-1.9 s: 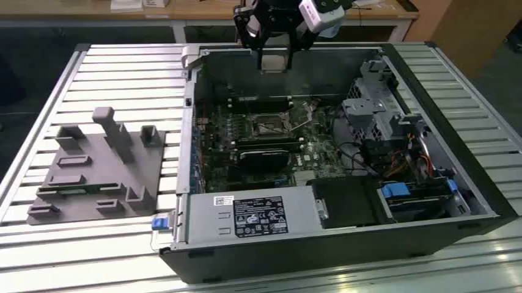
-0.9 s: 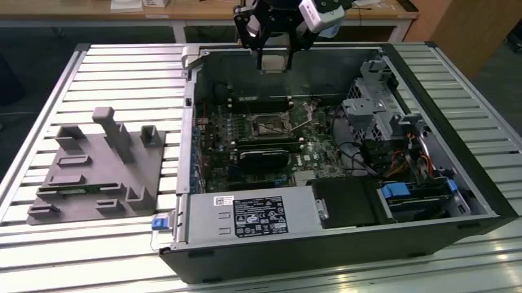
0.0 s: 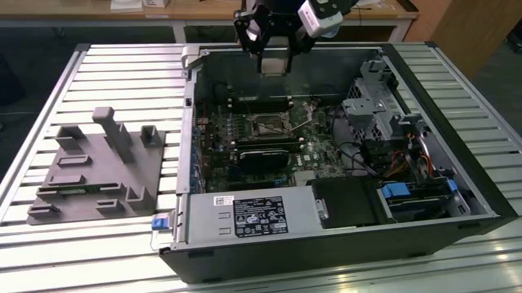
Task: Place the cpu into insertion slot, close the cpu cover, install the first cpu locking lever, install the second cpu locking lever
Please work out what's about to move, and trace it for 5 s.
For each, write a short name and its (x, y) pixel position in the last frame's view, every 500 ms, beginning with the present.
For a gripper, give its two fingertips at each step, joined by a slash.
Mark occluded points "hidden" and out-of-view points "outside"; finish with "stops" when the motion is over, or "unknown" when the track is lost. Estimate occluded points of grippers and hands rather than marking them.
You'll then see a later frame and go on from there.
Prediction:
square silver CPU: (273, 67) (273, 70) (272, 73) (272, 77) (272, 81) (272, 85) (273, 89) (274, 92) (275, 96) (275, 99) (275, 103)
gripper: (285, 76)/(261, 76) (284, 79)/(261, 79) (284, 83)/(261, 83) (283, 86)/(260, 87) (283, 91)/(260, 91) (283, 94)/(261, 94) (284, 97)/(262, 97) (285, 100)/(263, 100) (285, 103)/(264, 104) (285, 106)/(264, 107) (285, 109)/(264, 110)

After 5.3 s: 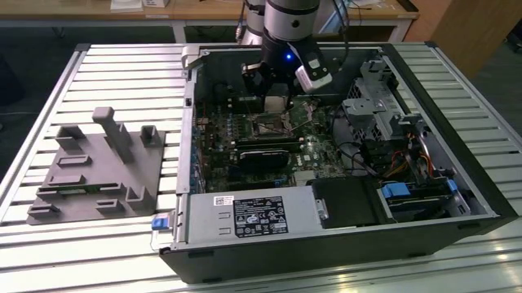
gripper: (285, 111)/(264, 112) (284, 114)/(264, 114) (284, 116)/(264, 117) (284, 118)/(264, 118) (284, 118)/(264, 119) (284, 118)/(264, 119) (285, 119)/(265, 118) stops

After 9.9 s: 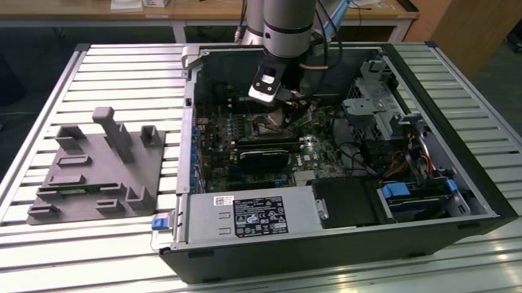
gripper: (286, 130)/(274, 117) (285, 130)/(275, 117) (285, 131)/(275, 117) (284, 132)/(276, 118) (283, 133)/(277, 118) (282, 133)/(277, 118) (280, 132)/(275, 117) (277, 132)/(273, 118) (275, 132)/(271, 118) stops

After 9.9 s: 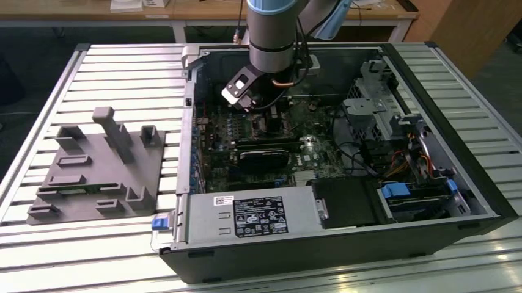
gripper: (271, 139)/(268, 122) (271, 138)/(268, 121) (271, 135)/(268, 118) (271, 135)/(268, 118) (271, 134)/(268, 119) (270, 131)/(269, 123) stops

